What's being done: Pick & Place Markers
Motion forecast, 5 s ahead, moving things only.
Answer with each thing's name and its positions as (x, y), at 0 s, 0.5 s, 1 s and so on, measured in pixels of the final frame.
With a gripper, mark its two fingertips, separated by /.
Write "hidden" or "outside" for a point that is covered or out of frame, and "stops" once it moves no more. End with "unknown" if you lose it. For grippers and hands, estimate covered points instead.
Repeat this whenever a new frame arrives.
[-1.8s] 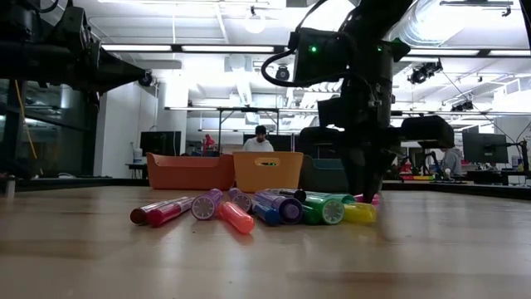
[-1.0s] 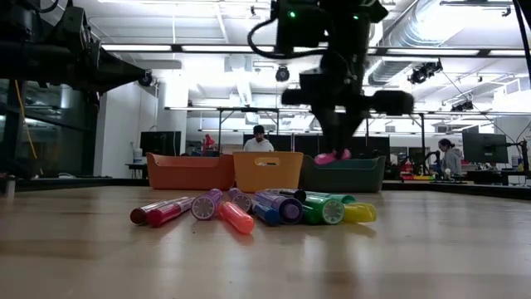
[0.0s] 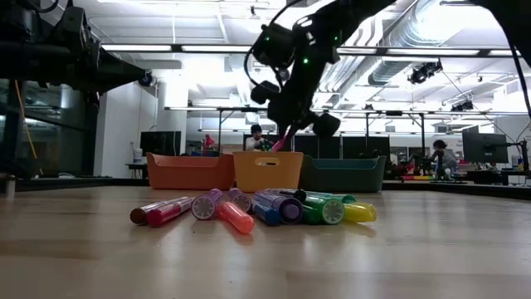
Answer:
pink marker: (280, 144) (278, 149) (274, 152) (268, 155) hidden hidden hidden hidden hidden hidden hidden
robot's right gripper: (286, 142)/(283, 140) (284, 150)/(280, 147) (280, 152)/(274, 147) (268, 152)/(258, 142) (266, 155)/(258, 144) (257, 139)/(259, 130) (258, 137)/(264, 130) (270, 133)/(279, 133) (289, 138)/(302, 141) (315, 132)/(336, 132) (327, 181)/(352, 187)

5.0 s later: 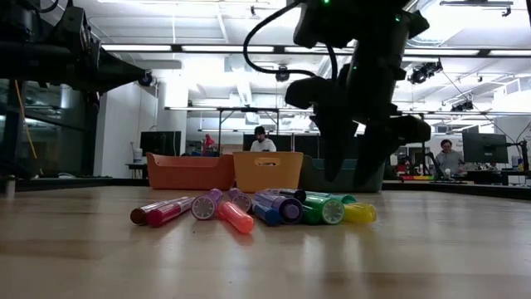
gray marker: hidden hidden (340, 203) (342, 203) (345, 203) (345, 203) (346, 203) (358, 203) (364, 201) (353, 124) (376, 76)
robot's right gripper: (327, 181)/(352, 187) (327, 199)/(352, 202) (320, 189)/(342, 191) (326, 210)/(345, 208) (336, 215)/(355, 212) (337, 216)/(357, 213) (347, 216)/(366, 213) (357, 215)/(363, 215) (358, 210)/(359, 210) (341, 128)/(342, 128) (378, 68)/(379, 69)

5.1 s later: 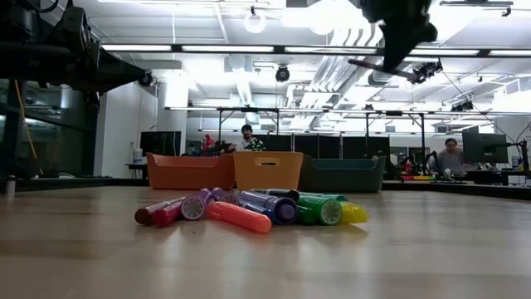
gray marker: (382, 69) (384, 97) (368, 103) (351, 98) (333, 93) (314, 84) (290, 63) (263, 40) (251, 27) (249, 22) (249, 23)
robot's left gripper: (145, 77)/(145, 76) (145, 77)/(145, 76) (145, 77)/(145, 77) (145, 77)/(145, 77) (145, 77)/(145, 77) (145, 76)/(145, 76) (145, 77)/(145, 77) (157, 66)/(158, 55) (193, 34)/(195, 15) (243, 17)/outside (259, 17)/(262, 2)
robot's right gripper: (387, 73)/(388, 74) (388, 100)/(389, 100) (372, 105)/(373, 106) (352, 98)/(352, 98) (338, 102)/(338, 102) (317, 89)/(317, 89) (294, 70)/(294, 70) (265, 42)/(266, 43) (250, 24)/(251, 25) stops

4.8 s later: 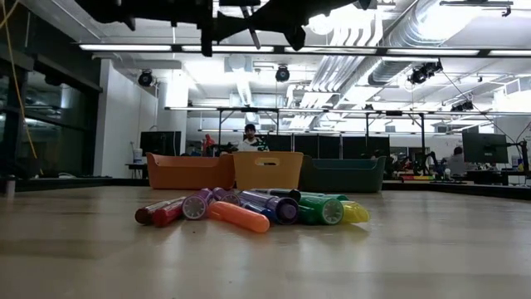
gray marker: (250, 22) (248, 25) (245, 28) (235, 48) (213, 93) hidden hidden hidden hidden hidden hidden
robot's left gripper: (258, 20)/(261, 0) (260, 17)/(260, 15) (259, 20)/(260, 17) (246, 59)/(247, 57) (213, 110)/(214, 109) (203, 140)/(203, 140) (194, 159)/(193, 159) (197, 158)/(196, 159) (194, 128)/(195, 127) (187, 105)/(187, 103) (144, 127)/(144, 124)
robot's right gripper: (248, 21)/(249, 23) (249, 21)/(249, 22) (249, 20)/(249, 24) (282, 51)/(286, 59) (301, 65)/(305, 71) (306, 72)/(311, 76) (309, 74)/(314, 78) (310, 75)/(315, 79) (318, 81)/(324, 85) (336, 89)/(343, 94) (346, 101)/(352, 107)

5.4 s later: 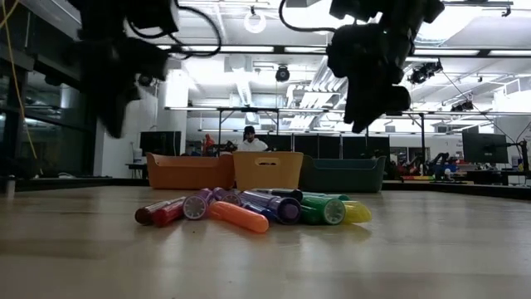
slim purple marker: hidden hidden hidden hidden hidden hidden (362, 202) (372, 202) (374, 202) (375, 202) (365, 201)
teal marker: (319, 199) (321, 199) (321, 199) (321, 199) (321, 199) (321, 199) (323, 199) (327, 199) (334, 199) stops
yellow marker: (347, 212) (348, 212) (353, 212) (353, 212) (353, 212) (352, 212) (351, 212) (356, 213) (360, 213) stops
robot's left gripper: (123, 137)/(120, 136) (138, 151)/(133, 150) (136, 155)/(131, 153) (136, 153)/(133, 149) (139, 149)/(138, 144) (142, 148)/(141, 143) stops
robot's right gripper: (345, 124)/(353, 132) (316, 113)/(325, 124) (321, 157)/(334, 163) (322, 171)/(335, 175) (305, 167)/(322, 174) (315, 197)/(334, 201) (346, 208)/(359, 205) (374, 212)/(368, 206) (381, 212)/(371, 206) (369, 210)/(361, 206) (346, 205)/(345, 205)

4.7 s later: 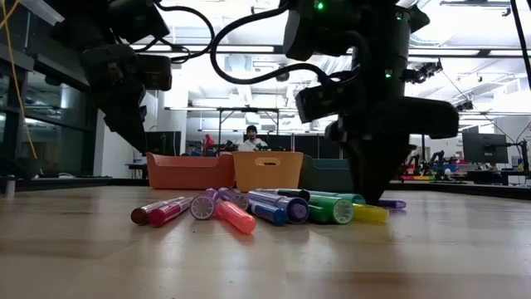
slim purple marker: (375, 203) (358, 200) (324, 162) (287, 128) (279, 126) hidden hidden hidden hidden hidden hidden
teal marker: (334, 199) (332, 199) (336, 199) (343, 199) (353, 199) (364, 199) (379, 199) (393, 198) (408, 197) (420, 196) (431, 196)
robot's left gripper: (146, 149)/(145, 144) (146, 149)/(145, 144) (147, 149)/(146, 145) (148, 148)/(147, 144) (162, 144)/(161, 141) (176, 138)/(176, 135) (175, 139)/(174, 137) (176, 138)/(176, 136) stops
robot's right gripper: (360, 209)/(356, 206) (343, 205)/(343, 204) (328, 175)/(328, 174) (281, 127)/(283, 128) (278, 125)/(280, 126) (266, 146)/(267, 147) (266, 146)/(270, 149) (262, 142)/(271, 149) (302, 118)/(313, 125) (377, 128)/(385, 129) (402, 142)/(415, 142)

